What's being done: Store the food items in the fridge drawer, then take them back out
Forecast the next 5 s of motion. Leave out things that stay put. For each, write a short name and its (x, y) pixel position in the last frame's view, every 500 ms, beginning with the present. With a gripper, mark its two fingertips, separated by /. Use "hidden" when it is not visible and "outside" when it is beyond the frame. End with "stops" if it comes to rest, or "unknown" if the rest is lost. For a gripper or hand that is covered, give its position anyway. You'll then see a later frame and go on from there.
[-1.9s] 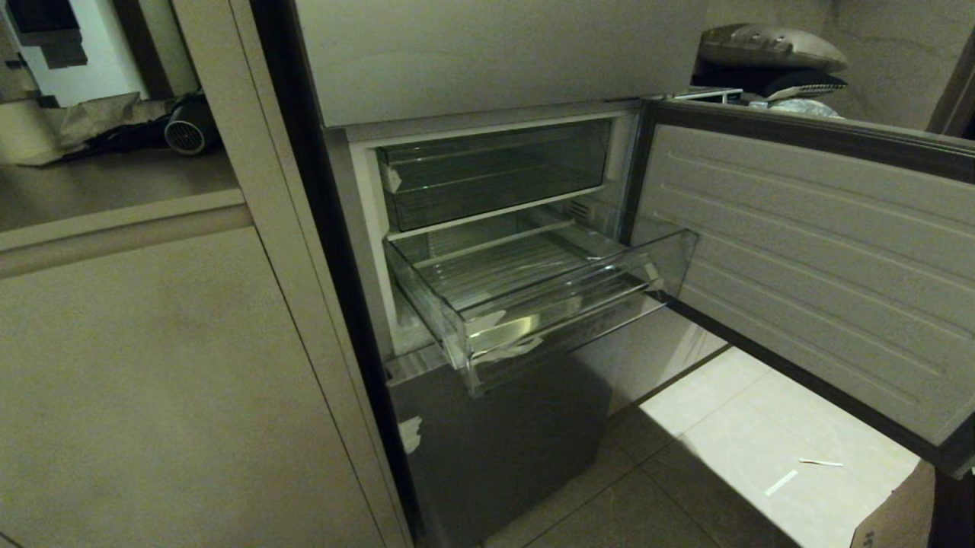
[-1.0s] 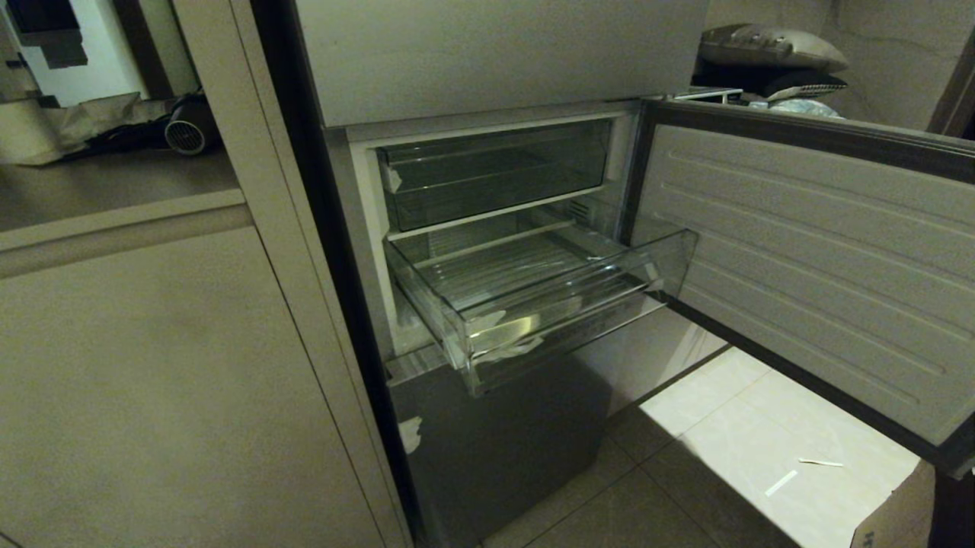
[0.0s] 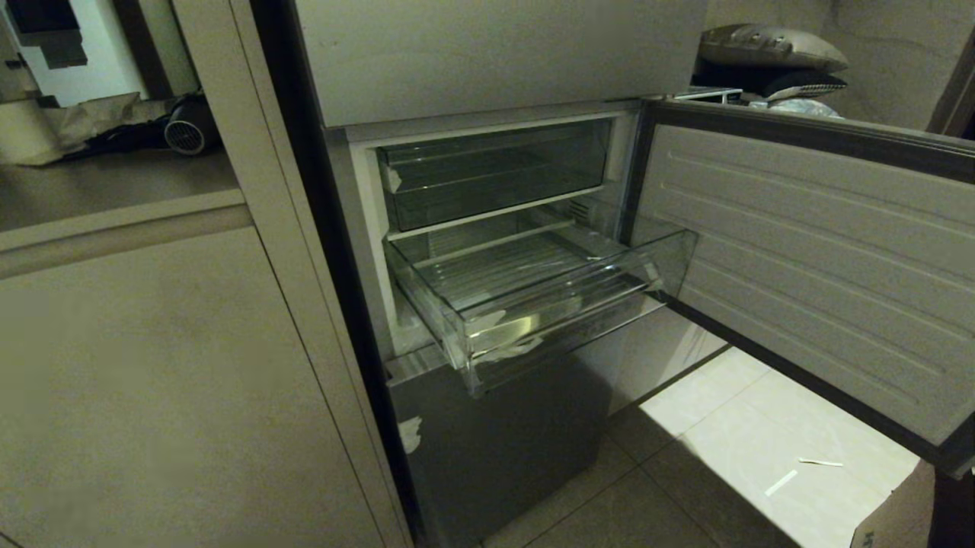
green bell pepper: hidden hidden hidden (780, 117) (666, 147) (598, 184) (553, 244) (561, 234) (570, 234) stops
robot's right gripper: outside outside outside (747, 120)/(785, 115) (620, 141)/(652, 135) (583, 176)/(619, 170) (579, 179)/(623, 176) (664, 122)/(688, 123) outside outside outside

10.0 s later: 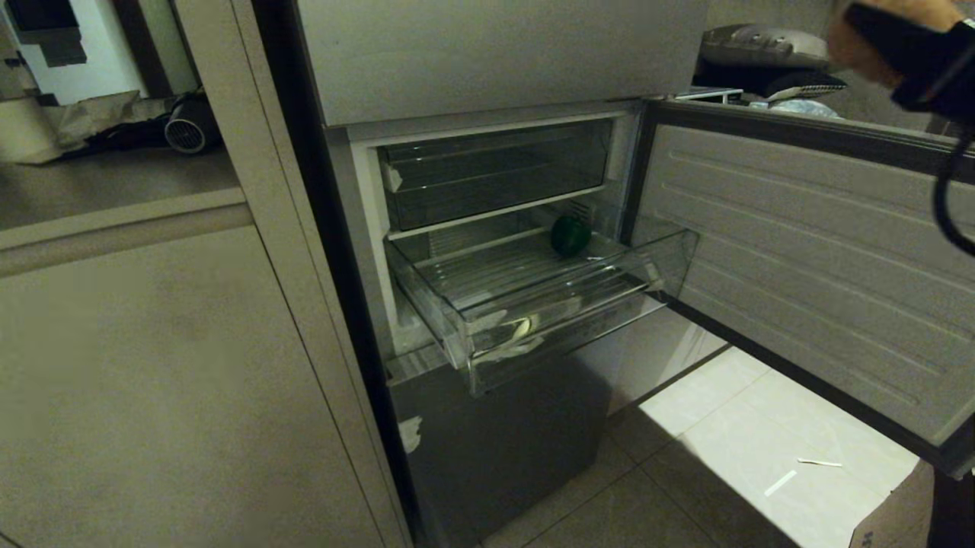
green bell pepper: (570, 234) (570, 234) (570, 234) (570, 234) (570, 235) (570, 237) (567, 261) (566, 277) (565, 286) stops
golden bread roll: (893, 33) (684, 137) (591, 184) (571, 233) (567, 302) (567, 304) (566, 332) (564, 349) (564, 359) stops
clear plastic fridge drawer: (533, 291) (533, 291) (533, 291) (533, 291) (533, 291) (533, 295) (533, 324) (533, 342) (533, 351) stops
robot's right gripper: (866, 9)/(926, 17) (648, 115)/(687, 124) (559, 181)/(596, 183) (545, 191)/(590, 194) (548, 189)/(598, 193) (641, 182)/(707, 182) (754, 163)/(832, 163) (762, 219)/(841, 212) (782, 276)/(861, 262) (800, 339)/(877, 312) (752, 370)/(819, 342)

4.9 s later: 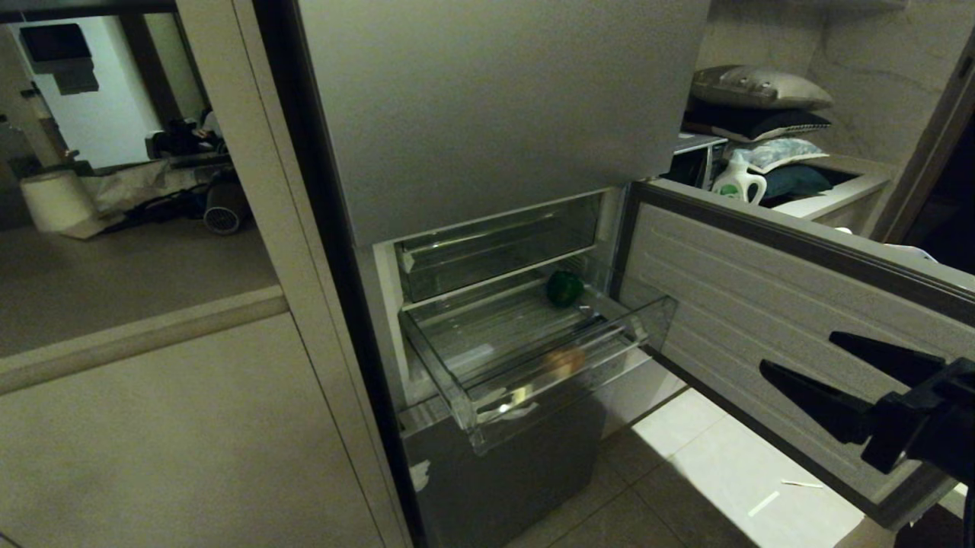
green bell pepper: (565, 289) (566, 297) (571, 317) (571, 317) (571, 317) (571, 317) (571, 317) (571, 317) (593, 318) (602, 324) (606, 330)
golden bread roll: (564, 362) (566, 377) (571, 409) (571, 409) (571, 409) (571, 409) (571, 409) (571, 409) (599, 409) (611, 420) (615, 432)
clear plastic fridge drawer: (533, 355) (533, 368) (535, 400) (535, 400) (535, 400) (535, 400) (535, 400) (535, 400) (562, 402) (573, 413) (575, 425)
robot's right gripper: (768, 366)/(835, 336) (725, 380)/(791, 353) (706, 368)/(774, 347) (645, 346)/(707, 333) (605, 349)/(663, 336) (571, 366)/(629, 345) (596, 359)/(615, 353) (623, 357)/(624, 357) (636, 358)/(637, 358) (647, 369)/(648, 369) (645, 367)/(647, 366)

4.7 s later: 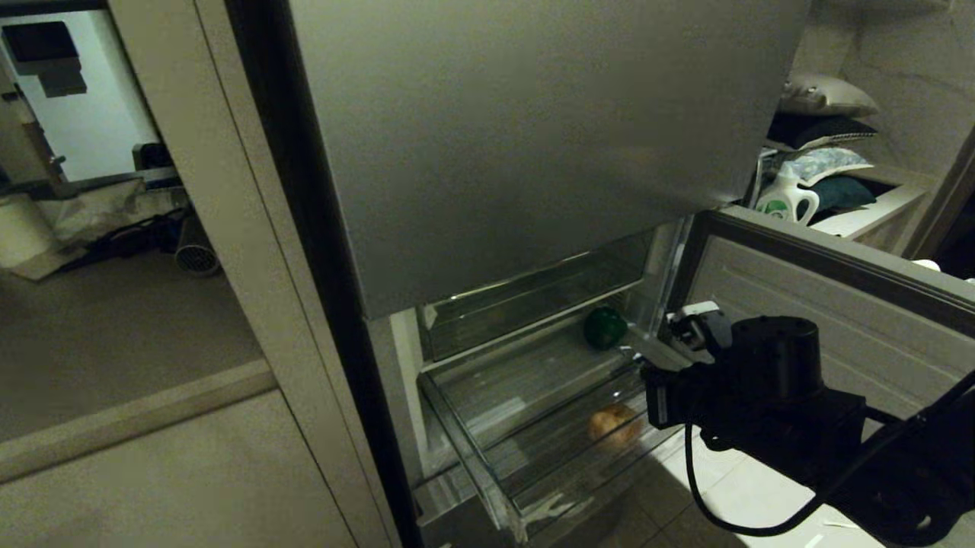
green bell pepper: (605, 327) (607, 332) (609, 337) (609, 338) (609, 338) (612, 340) (617, 345) stops
golden bread roll: (614, 426) (617, 436) (620, 446) (620, 448) (620, 448) (623, 451) (631, 458) stops
clear plastic fridge drawer: (574, 420) (576, 429) (577, 439) (577, 440) (577, 440) (581, 443) (588, 451) stops
robot's right gripper: (648, 371)/(649, 370) (636, 370)/(637, 370) (618, 391)/(619, 390) (628, 408)/(630, 407) (647, 421)/(648, 421) (640, 417)/(642, 417) (637, 427)/(638, 427) (656, 445)/(658, 444) (643, 426)/(645, 426) (639, 421)/(644, 419) (612, 427)/(651, 417)

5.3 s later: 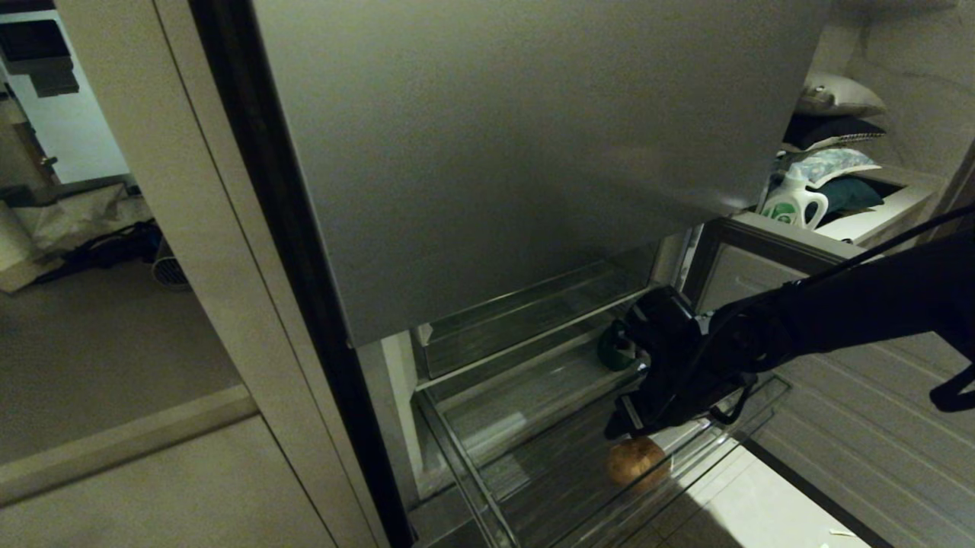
golden bread roll: (637, 463) (637, 463) (633, 464) (633, 465) (635, 465) (642, 467) (642, 453) (633, 422) (648, 400) (673, 402) (704, 402)
robot's right gripper: (606, 435)/(653, 422) (602, 450)/(656, 435) (600, 458)/(656, 442) (600, 461)/(657, 444) (605, 463)/(664, 445) (617, 462)/(659, 448) (617, 450)/(655, 438) (605, 411)/(643, 402) (615, 386)/(655, 379) (644, 386)/(687, 379) (669, 385)/(716, 377)

